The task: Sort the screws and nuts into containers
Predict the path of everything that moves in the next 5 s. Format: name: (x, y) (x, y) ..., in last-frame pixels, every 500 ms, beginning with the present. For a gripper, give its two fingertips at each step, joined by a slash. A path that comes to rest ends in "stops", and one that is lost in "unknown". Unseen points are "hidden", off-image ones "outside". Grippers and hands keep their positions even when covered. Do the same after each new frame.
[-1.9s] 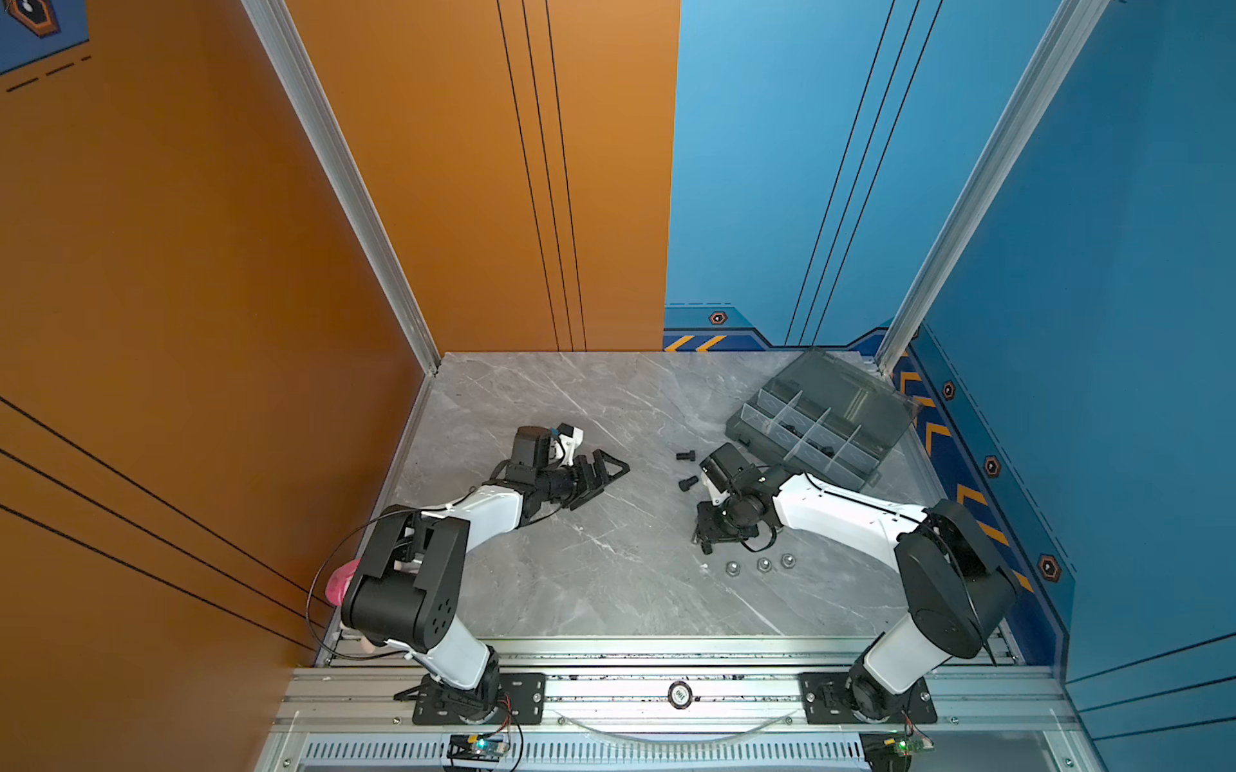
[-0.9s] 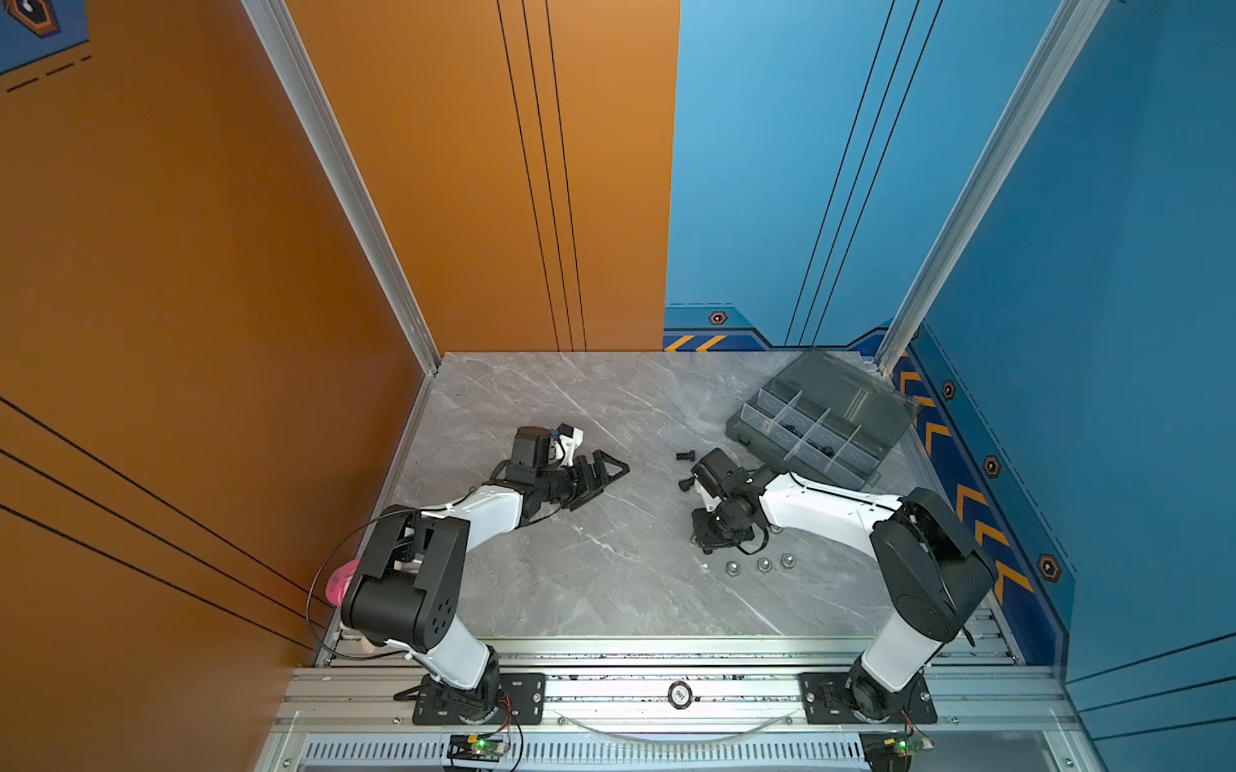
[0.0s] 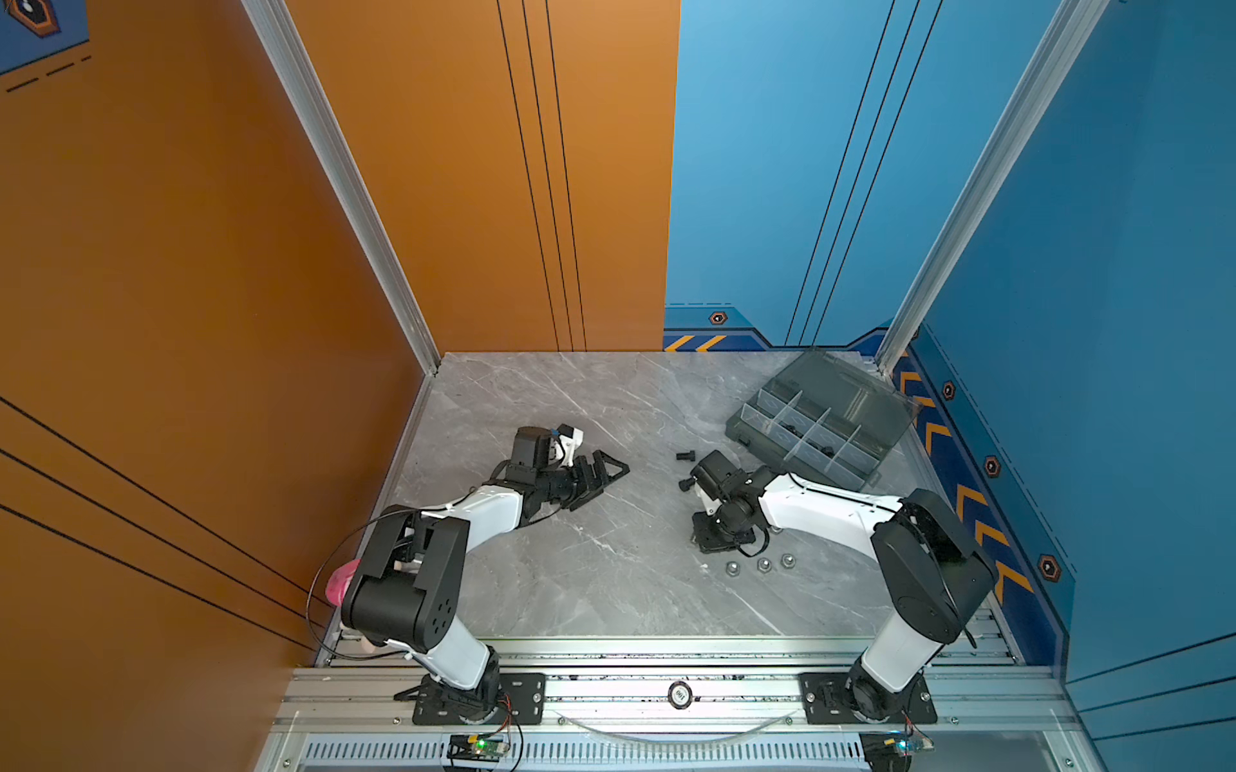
robot's right gripper: (704, 546)/(708, 546) (750, 472)/(755, 473) (825, 428)/(829, 431) (824, 428)/(828, 431) (826, 433)/(830, 435) (823, 429)/(835, 434) (809, 435)/(824, 443) (773, 499)/(791, 506) (762, 518)/(780, 524) stops

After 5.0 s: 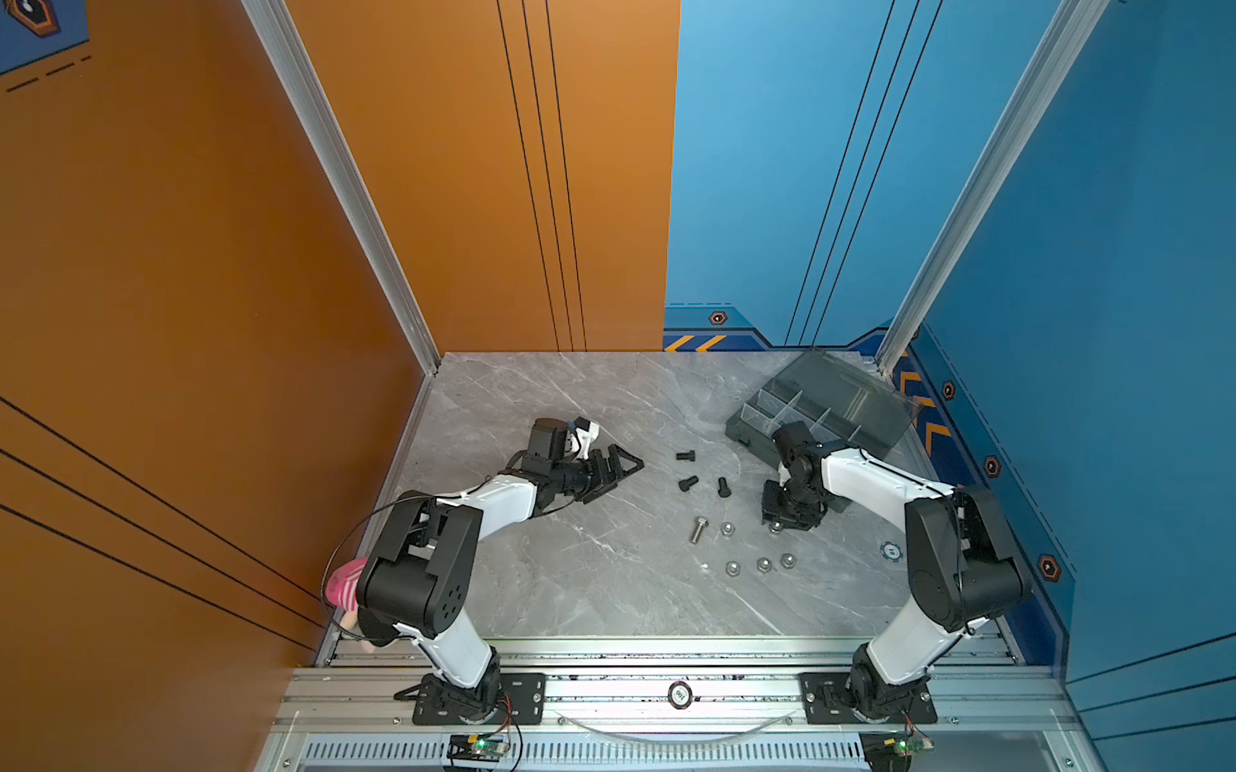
silver nut: (776, 525) (776, 525) (776, 525) (776, 525) hidden hidden hidden (859, 458) (856, 467) hidden (856, 467)
robot's right gripper: (764, 521)/(783, 526) (766, 527)/(784, 532) (769, 528)/(784, 532) (772, 529)/(781, 531) (770, 525)/(779, 527) (829, 456)/(837, 461) (861, 453)/(869, 459) (856, 454)/(866, 461) (853, 448)/(865, 457) (800, 475)/(817, 483) (783, 555)/(805, 565)

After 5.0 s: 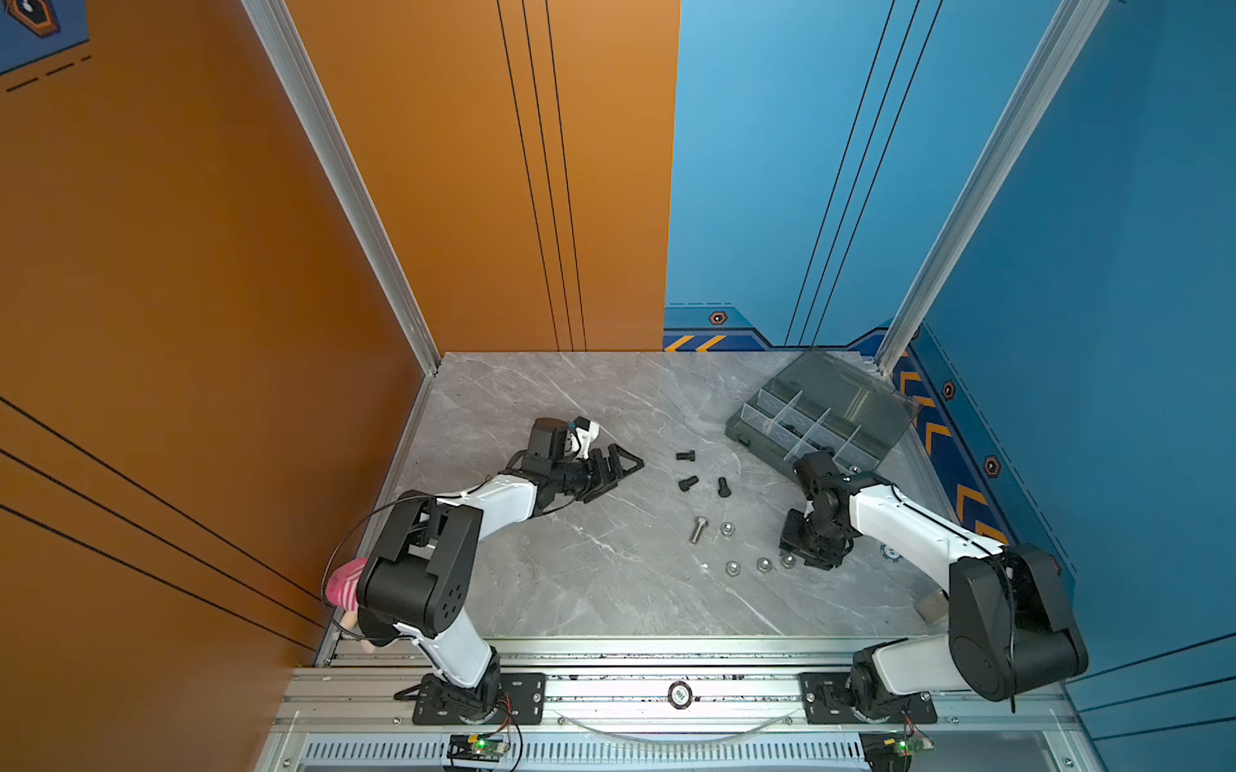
silver nut: (788, 562) (788, 562) (788, 562) (788, 562) hidden hidden (859, 457) (861, 471) (861, 471) hidden hidden
robot's right gripper: (783, 552)/(805, 562) (778, 555)/(801, 566) (780, 558)/(796, 565) (782, 558)/(792, 562) (806, 490)/(815, 496) (865, 450)/(872, 457) (853, 453)/(860, 459) (852, 442)/(863, 453) (812, 444)/(828, 453) (747, 508)/(765, 513) (726, 521)/(746, 525)

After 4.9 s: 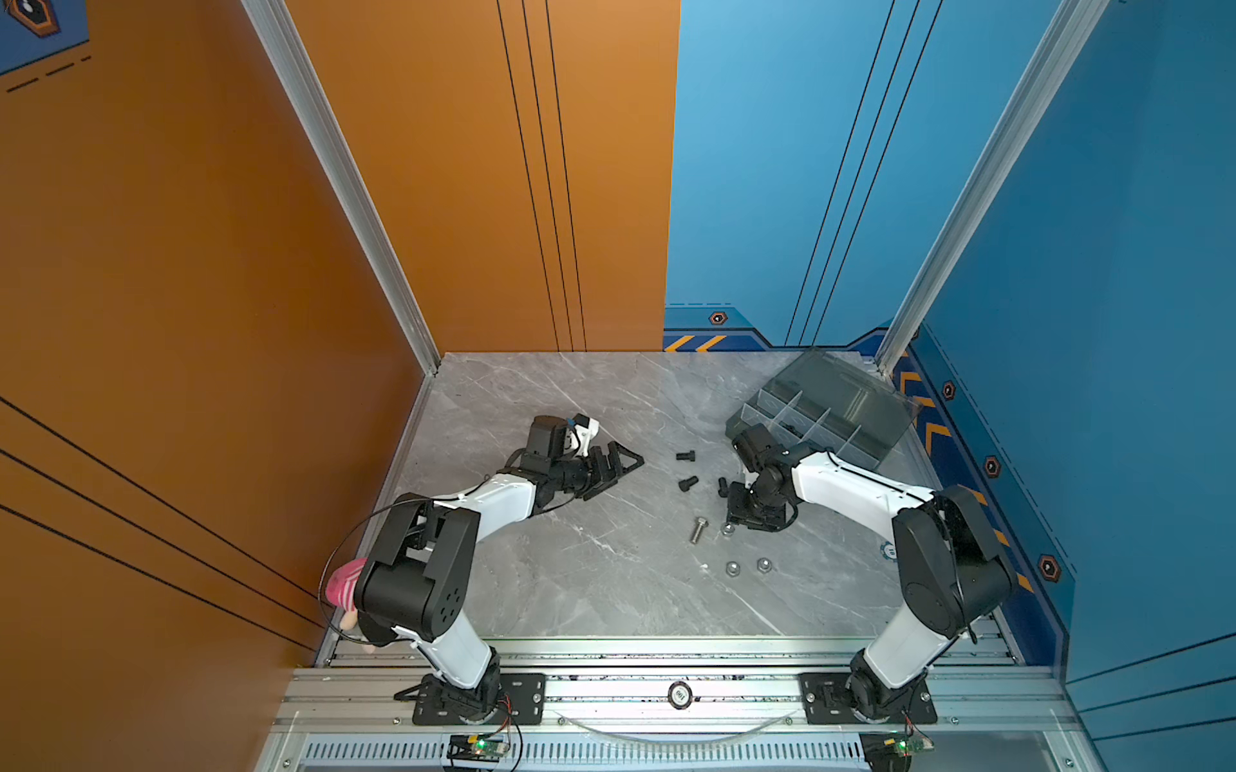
silver nut: (728, 529) (728, 529) (728, 529) (728, 529) (728, 529) (728, 529) hidden hidden hidden (857, 461) (851, 463)
robot's right gripper: (728, 521)/(747, 526) (718, 524)/(739, 529) (717, 525)/(736, 530) (719, 527)/(736, 531) (723, 529)/(737, 532) (725, 529)/(735, 531) (729, 528)/(738, 529) (775, 486)/(784, 490) (861, 450)/(869, 456) (857, 460)/(865, 466) (856, 450)/(869, 460)

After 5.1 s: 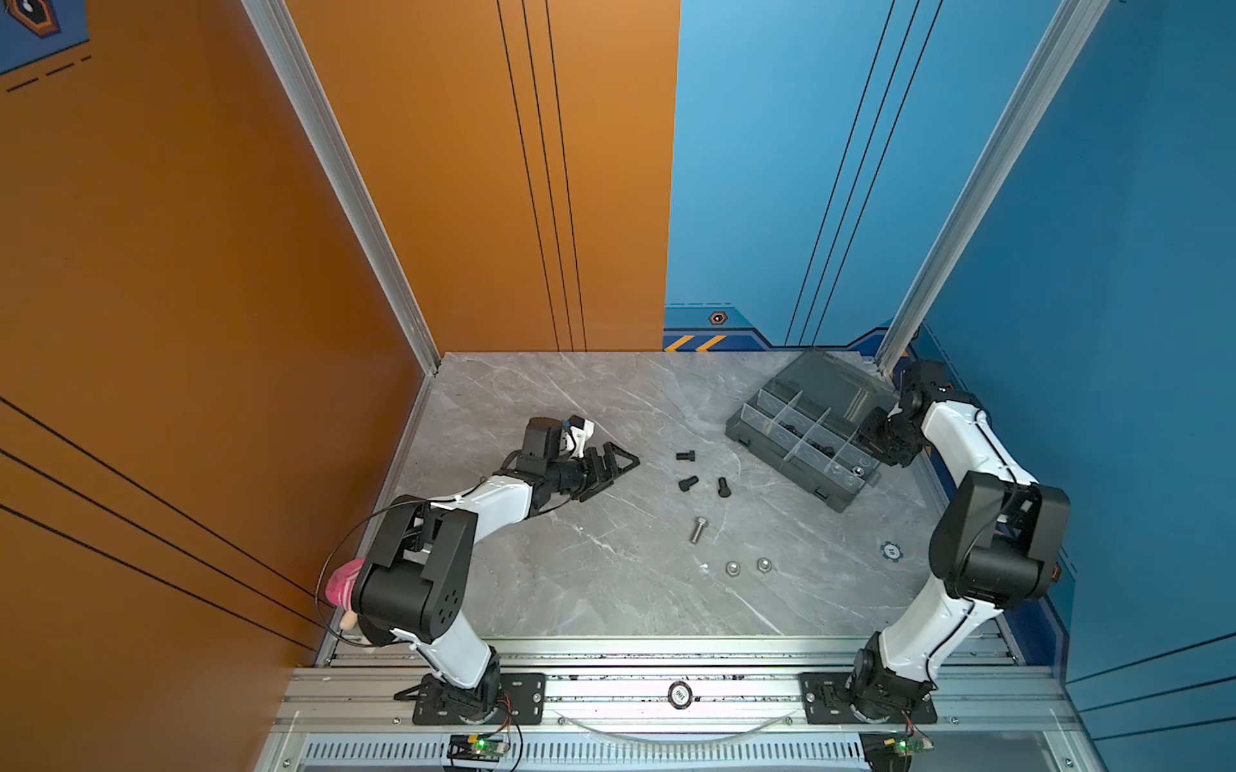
silver nut: (765, 564) (765, 564) (765, 564) (765, 564) (765, 564) (765, 564) (765, 564) hidden hidden (859, 458) (858, 463)
robot's right gripper: (858, 443)/(871, 454) (804, 476)/(822, 485) (775, 546)/(796, 554) (759, 553)/(781, 561) (755, 559)/(777, 566) (756, 561)/(773, 566) (759, 560)/(768, 562) (804, 488)/(812, 492) (852, 451)/(860, 457) stops

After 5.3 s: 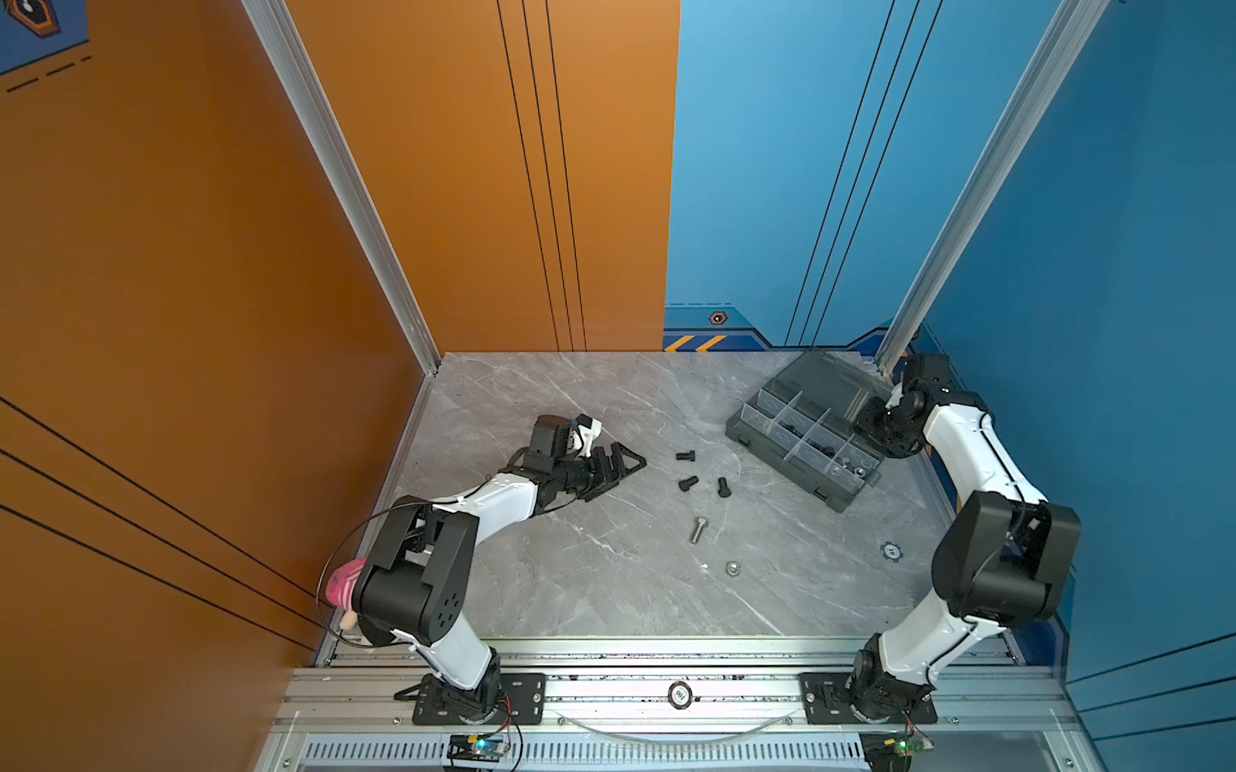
silver nut: (732, 567) (732, 567) (732, 567) (732, 567) (732, 567) hidden hidden hidden hidden (860, 461) (857, 461)
robot's right gripper: (850, 429)/(866, 441) (766, 489)/(786, 496) (728, 545)/(751, 550) (720, 559)/(745, 562) (719, 568)/(740, 570) (726, 569)/(735, 570) (754, 526)/(762, 529) (852, 457)/(860, 463) (865, 451)/(872, 456) (857, 457)/(863, 463) (852, 452)/(864, 461)

